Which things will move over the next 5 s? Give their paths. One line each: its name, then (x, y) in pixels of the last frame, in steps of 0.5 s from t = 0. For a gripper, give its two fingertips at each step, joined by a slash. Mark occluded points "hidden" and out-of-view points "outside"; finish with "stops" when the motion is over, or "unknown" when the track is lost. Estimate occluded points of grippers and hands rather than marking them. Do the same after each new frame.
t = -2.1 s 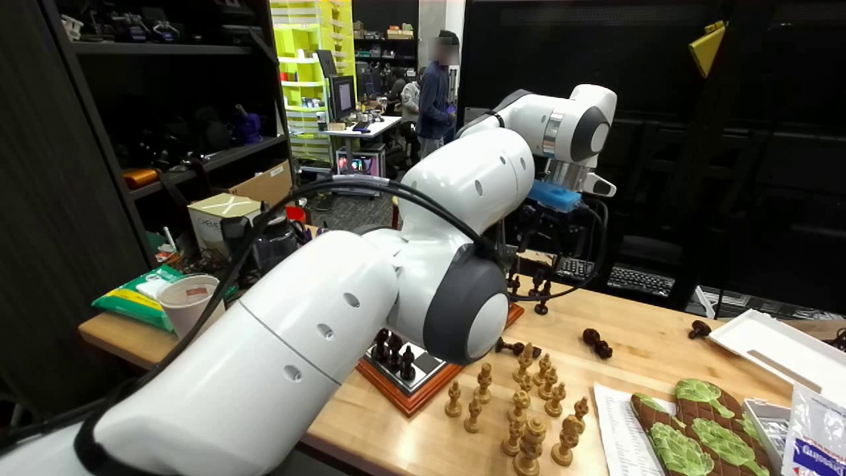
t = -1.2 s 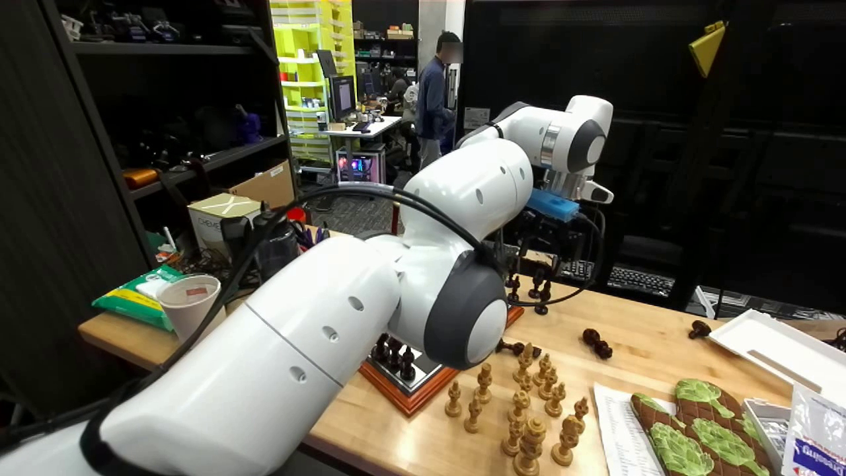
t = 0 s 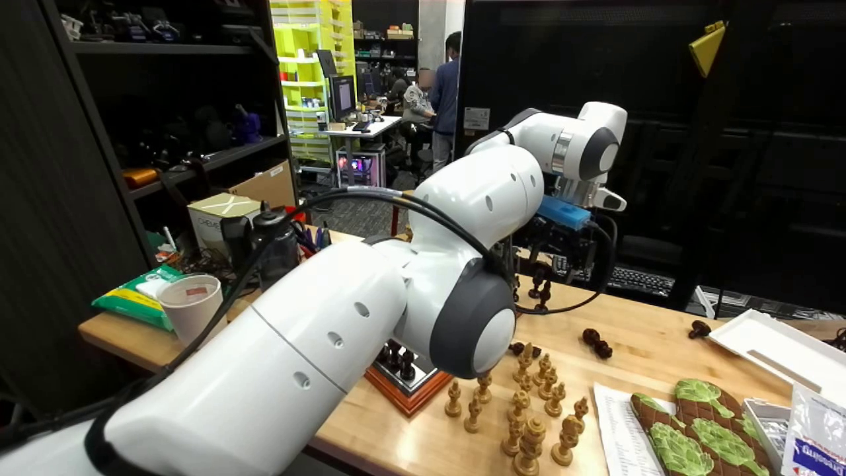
gripper: (564, 282)/(532, 264) (564, 288)/(531, 269) (563, 290)/(531, 271) (562, 294)/(530, 275) (560, 296)/(529, 278) (559, 299)/(527, 280) (560, 299)/(527, 280) (560, 299)/(527, 280) (561, 298)/(527, 280) (557, 299)/(529, 283) (546, 296)/(537, 291)

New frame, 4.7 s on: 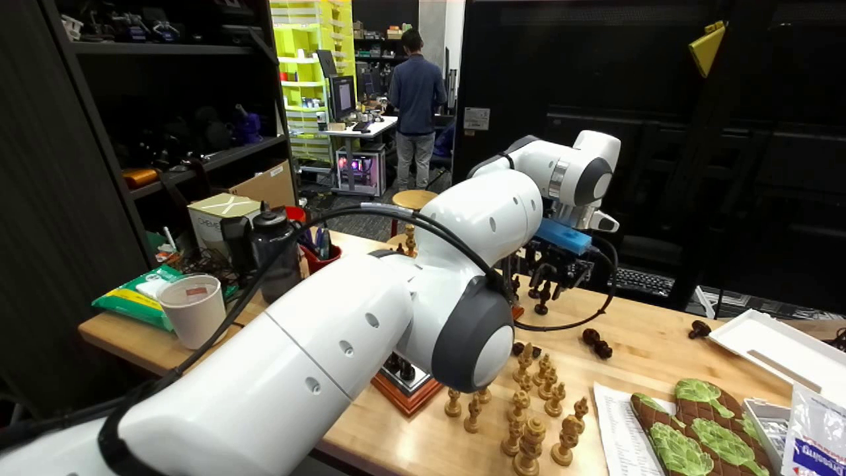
black chess pawn: (542, 301) (539, 291) (537, 280) (519, 245) (495, 226) (473, 225) (463, 223) (456, 221) (454, 218) (450, 212) (446, 223)
gripper: (553, 298)/(531, 286) (547, 296)/(537, 290) (545, 275)/(536, 271) (525, 226)/(515, 223) (497, 210)/(488, 206) (477, 213)/(467, 210) (469, 211)/(459, 208) (461, 208)/(451, 205) (459, 205)/(449, 202) (455, 199)/(446, 196) (453, 220)/(443, 216)

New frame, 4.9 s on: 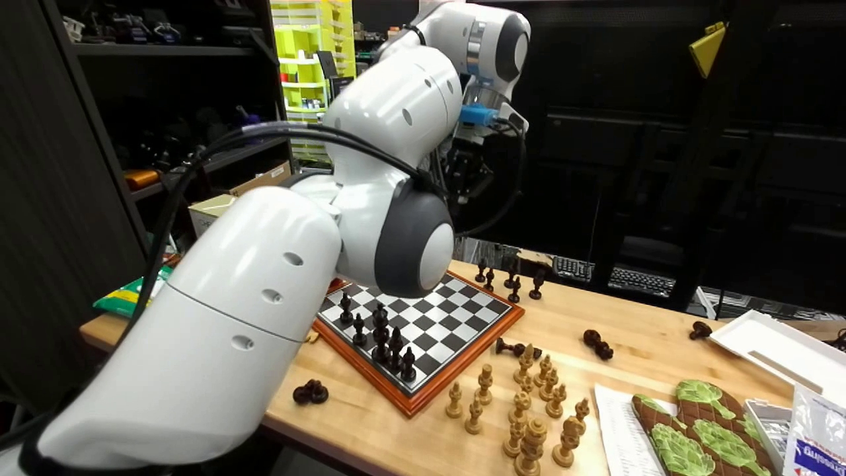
black chess pawn: (444, 225) (461, 212) (463, 161) (462, 142) (463, 153) (472, 175) (489, 221) (488, 228) (486, 234) (486, 241) (495, 252)
gripper: (451, 213)/(441, 209) (467, 208)/(456, 205) (466, 143)/(453, 142) (461, 116)/(449, 117) (466, 132)/(454, 132) (476, 156)/(464, 155) (495, 202)/(484, 199) (479, 166)/(467, 165) (475, 167)/(464, 165) (491, 228)/(480, 224) (499, 247)/(488, 244)

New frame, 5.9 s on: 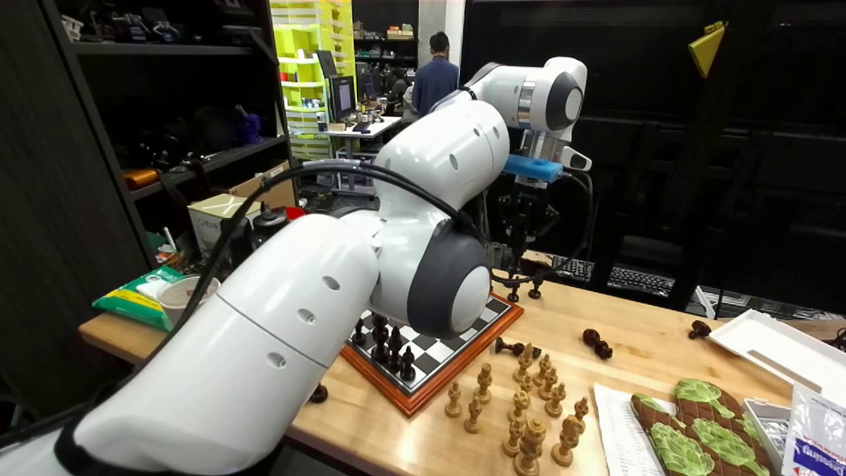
black chess pawn: (512, 271) (510, 275) (509, 279) (505, 282) (499, 283) (492, 279) stops
gripper: (520, 251)/(510, 247) (523, 266)/(513, 261) (522, 269)/(512, 265) (514, 267)/(505, 263) (506, 267)/(497, 262) (500, 267)/(491, 263) (496, 268)/(487, 263) stops

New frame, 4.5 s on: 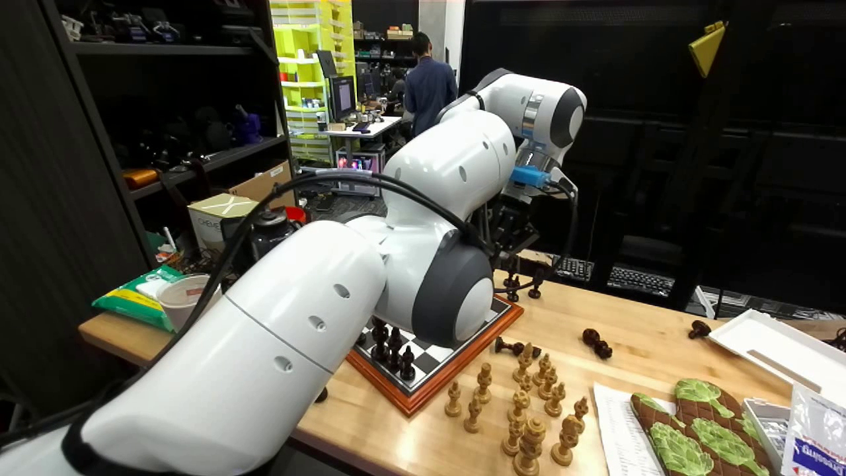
black chess pawn: (486, 275) (486, 275) (484, 272) (468, 246) (449, 253) (464, 242) (472, 247) (476, 257) (480, 267) (484, 277) (483, 287)
gripper: (491, 268)/(481, 263) (490, 268)/(481, 263) (490, 265)/(481, 260) (477, 232)/(467, 228) (453, 247)/(443, 243) (473, 223)/(463, 220) (487, 225)/(477, 222) (488, 231)/(478, 228) (488, 249)/(479, 245) (492, 264)/(482, 259) (488, 276)/(479, 272)

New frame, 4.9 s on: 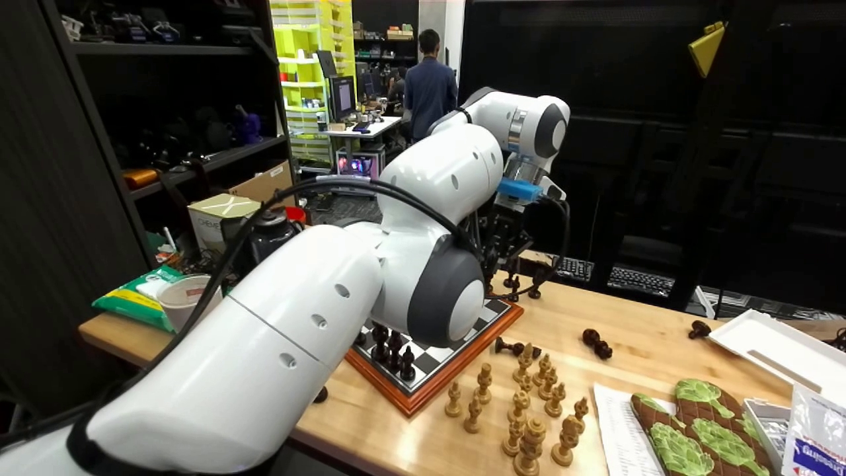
black chess pawn: (484, 286) (483, 291) (485, 291) (487, 295) (489, 298) (492, 298) (494, 299) (497, 295) stops
gripper: (490, 273)/(480, 269) (487, 282)/(477, 277) (489, 282)/(480, 277) (492, 287)/(483, 283) (496, 290)/(486, 286) (499, 289)/(489, 285) (502, 287)/(492, 283) (504, 286)/(494, 282) stops

